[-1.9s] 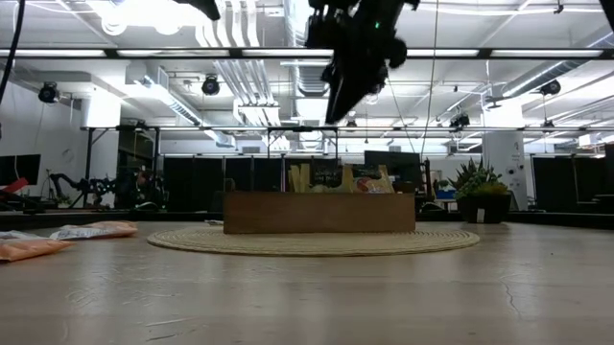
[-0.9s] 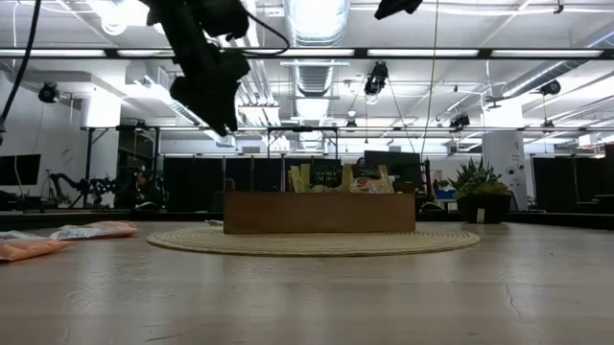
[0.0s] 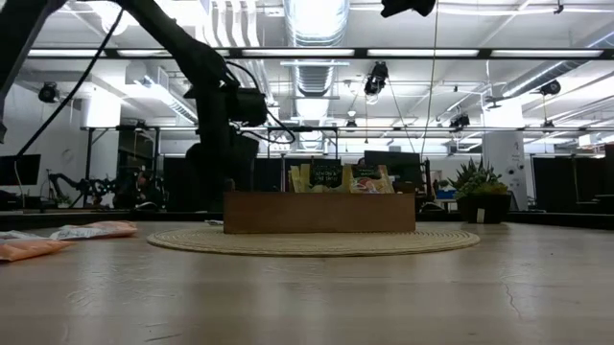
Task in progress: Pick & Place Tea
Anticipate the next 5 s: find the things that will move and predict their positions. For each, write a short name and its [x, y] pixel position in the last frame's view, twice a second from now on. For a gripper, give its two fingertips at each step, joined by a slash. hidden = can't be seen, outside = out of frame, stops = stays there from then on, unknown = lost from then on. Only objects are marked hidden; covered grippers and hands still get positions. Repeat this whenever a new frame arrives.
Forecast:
yellow-green tea packet: [221, 222] [221, 222] [221, 222] [224, 210] [256, 151] [302, 72] [322, 40] [323, 40] [324, 40] [324, 41] [321, 46]
robot's left gripper: [220, 198]/[232, 198] [223, 204]/[234, 204] [219, 223]/[230, 226] [223, 222]/[223, 222] [264, 145]/[264, 145] [303, 71]/[303, 71] [321, 42]/[322, 42] [322, 38]/[322, 38] [323, 45]/[323, 45] [324, 41]/[324, 41] [321, 45]/[321, 45]
robot's right gripper: [383, 5]/[382, 14] [382, 7]/[383, 16] [382, 9]/[383, 16] [381, 9]/[382, 15] outside/[368, 0] outside/[368, 4] [349, 5]/[356, 23] [340, 12]/[348, 30] [334, 14]/[343, 33] [336, 20]/[345, 39] [331, 27]/[341, 46]

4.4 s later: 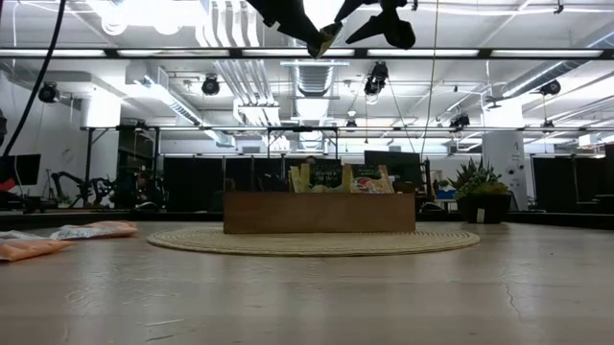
yellow-green tea packet: [324, 40] [322, 45] [322, 47] [323, 47] [317, 56] [310, 69] hidden hidden hidden hidden hidden
robot's left gripper: [324, 42]/[324, 42] [324, 42]/[324, 42] [323, 52]/[323, 52] [324, 50]/[324, 50] [323, 51]/[323, 51] [298, 75]/[298, 74] [296, 77]/[296, 76] [282, 97]/[287, 94] [285, 117]/[293, 111] [297, 133]/[306, 128] [289, 158]/[300, 153]
robot's right gripper: [336, 21]/[346, 40] [331, 26]/[341, 45] [328, 27]/[337, 47] [326, 34]/[334, 52] [330, 41]/[330, 43] [331, 40]/[331, 41] [331, 40]/[331, 40] [336, 43]/[336, 43] [357, 48]/[357, 48] [365, 39]/[365, 40] outside/[391, 2]

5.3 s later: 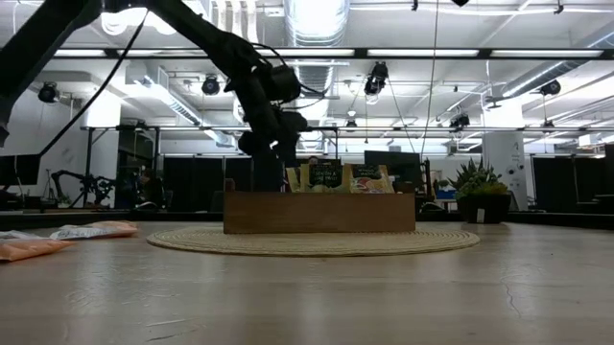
yellow-green tea packet: hidden hidden hidden hidden hidden hidden [329, 82] [333, 48] [337, 23] [339, 18] [341, 13]
robot's left gripper: [282, 175]/[295, 171] [280, 185]/[294, 185] [280, 197]/[296, 198] [276, 217]/[293, 219] [280, 223]/[286, 223] [288, 209]/[288, 209] [319, 127]/[319, 127] [327, 45]/[327, 45] [329, 19]/[329, 19] [329, 17]/[329, 17] [330, 11]/[330, 11]
robot's right gripper: outside outside outside/[420, 0] outside/[420, 1] outside/[420, 1] outside/[419, 1] outside [399, 5]/[395, 12] [376, 21]/[370, 24] outside [349, 8]/[341, 9]

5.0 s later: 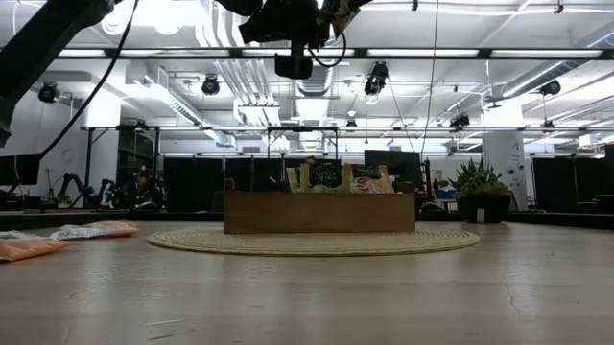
yellow-green tea packet: [341, 13] [343, 13] [347, 13] [363, 6] hidden hidden hidden hidden hidden hidden hidden
robot's left gripper: [330, 11]/[330, 11] [329, 10]/[329, 10] [332, 19]/[334, 6] [330, 22]/outside [337, 16]/outside outside outside outside outside outside outside
robot's right gripper: [349, 8]/[341, 9] [349, 12]/[349, 12] [350, 11]/[350, 11] [368, 1]/[368, 1] outside outside outside outside outside outside outside

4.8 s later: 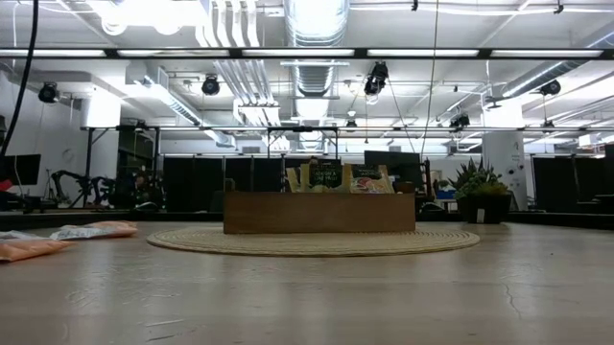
yellow-green tea packet: hidden hidden hidden [326, 28] [331, 66] [322, 92] [332, 129] [331, 158] [323, 167] [325, 170] [325, 175]
robot's left gripper: outside outside outside outside [315, 60]/[315, 60] [307, 87]/[307, 87] [323, 119]/[323, 119] [318, 151]/[318, 151] [309, 160]/[309, 160] [314, 164]/[314, 164] [314, 168]/[314, 168]

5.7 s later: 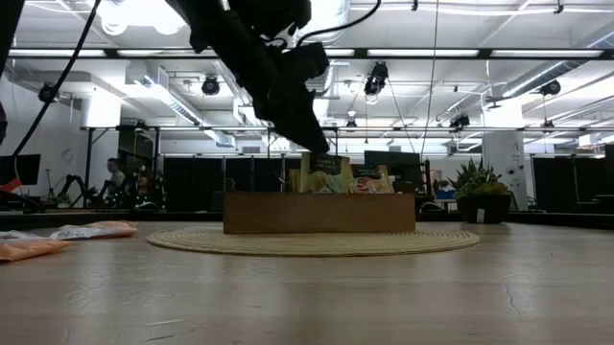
robot's left gripper: [320, 150]/[324, 148] [325, 131]/[326, 131] [330, 145]/[330, 145] [326, 142]/[326, 142] [328, 153]/[328, 153] [330, 157]/[330, 157] [312, 125]/[312, 125] [277, 153]/[278, 152] [255, 184]/[257, 183] [245, 209]/[245, 210] [245, 218]/[247, 221]

